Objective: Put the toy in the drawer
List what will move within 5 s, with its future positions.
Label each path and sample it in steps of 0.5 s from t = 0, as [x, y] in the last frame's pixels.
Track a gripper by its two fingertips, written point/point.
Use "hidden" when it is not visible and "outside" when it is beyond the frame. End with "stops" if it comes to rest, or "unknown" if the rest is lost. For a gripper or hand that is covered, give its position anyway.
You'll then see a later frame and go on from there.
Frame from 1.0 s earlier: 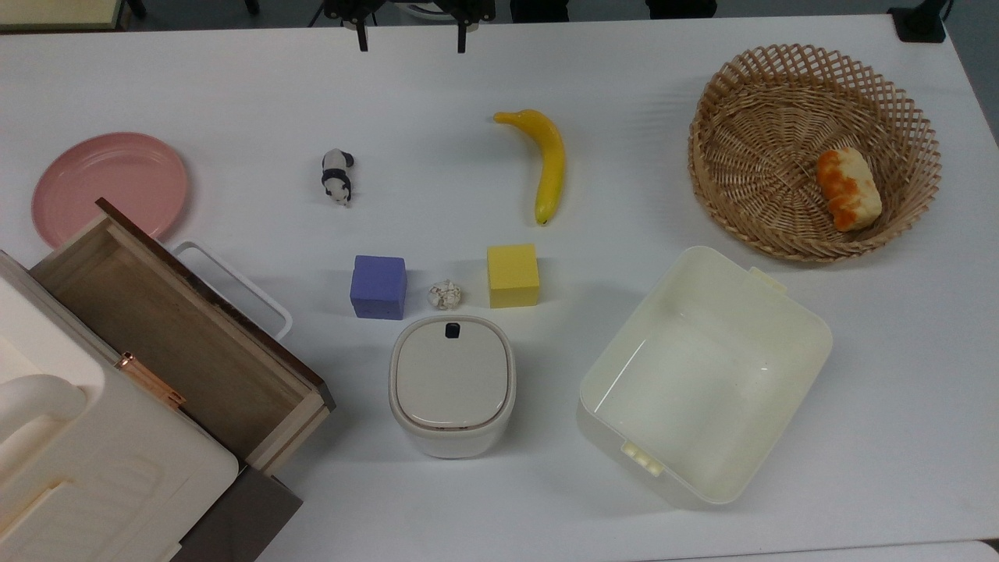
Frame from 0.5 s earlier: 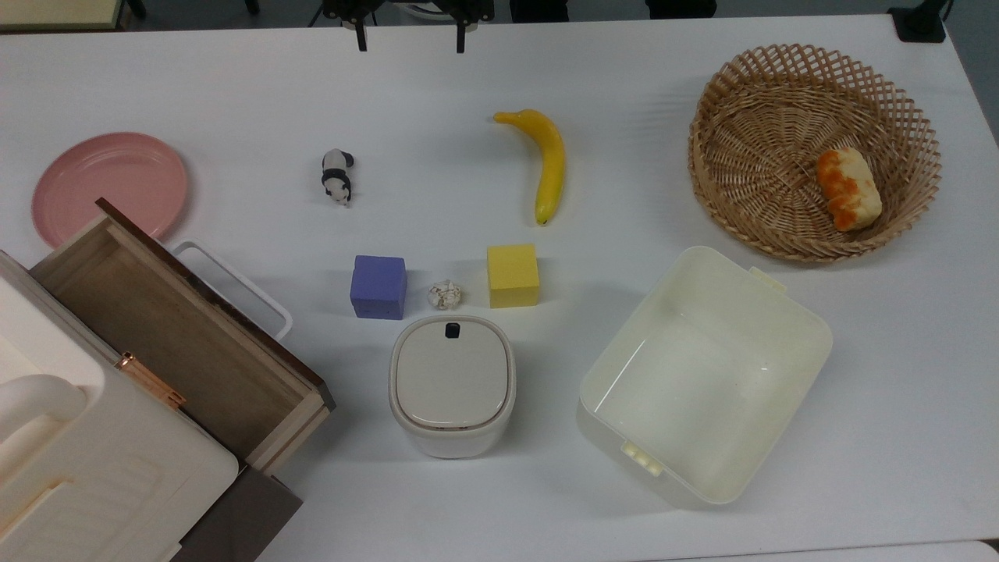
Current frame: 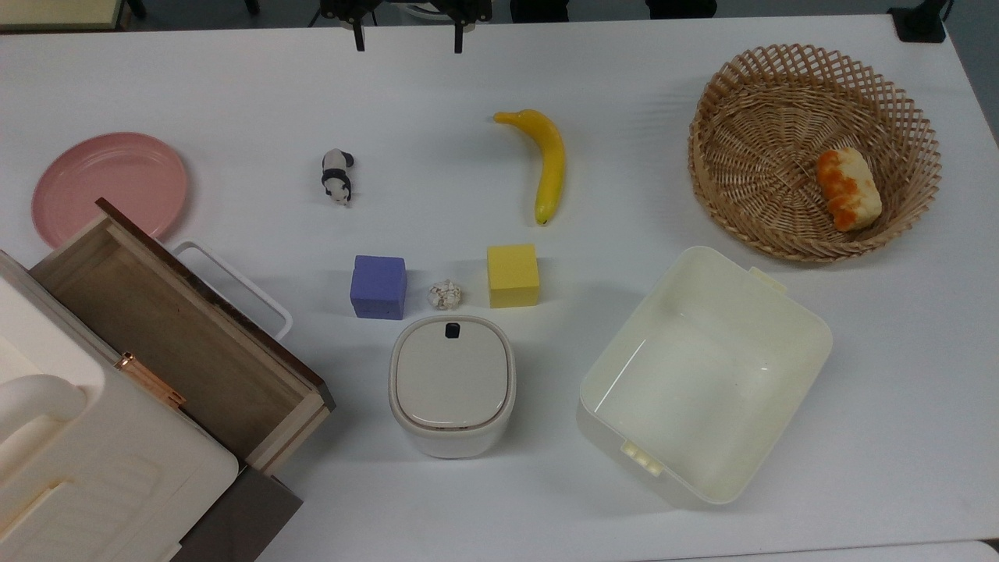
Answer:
toy panda: [337, 176] [337, 176] [337, 176] [337, 176] [337, 176] [337, 176] [341, 168] [336, 136] [346, 98] [363, 100] [353, 156]
gripper: [365, 45]/[454, 47] [335, 44]/[424, 47] [260, 42]/[349, 40] [279, 88]/[355, 84] [307, 146]/[373, 141] [324, 172]/[362, 168] [327, 173]/[354, 171] [307, 148]/[338, 146] [325, 93]/[362, 89] [344, 97]/[382, 93] [342, 142]/[380, 134]

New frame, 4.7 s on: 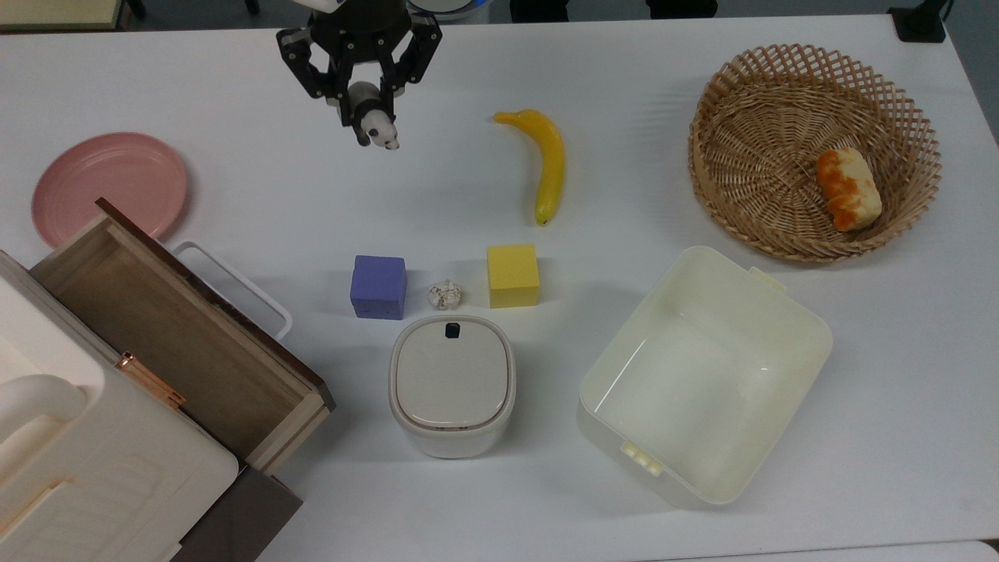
toy panda: [372, 116] [336, 193] [288, 268] [222, 343] [219, 407] [221, 419] stops
gripper: [346, 118]/[384, 112] [326, 180]/[362, 170] [255, 280]/[292, 271] [182, 344]/[219, 333] [150, 360]/[212, 344] [150, 355]/[216, 342] [242, 287]/[311, 276] [335, 183]/[413, 184] [351, 106]/[440, 111] [354, 46]/[443, 50] [352, 48]/[440, 52]

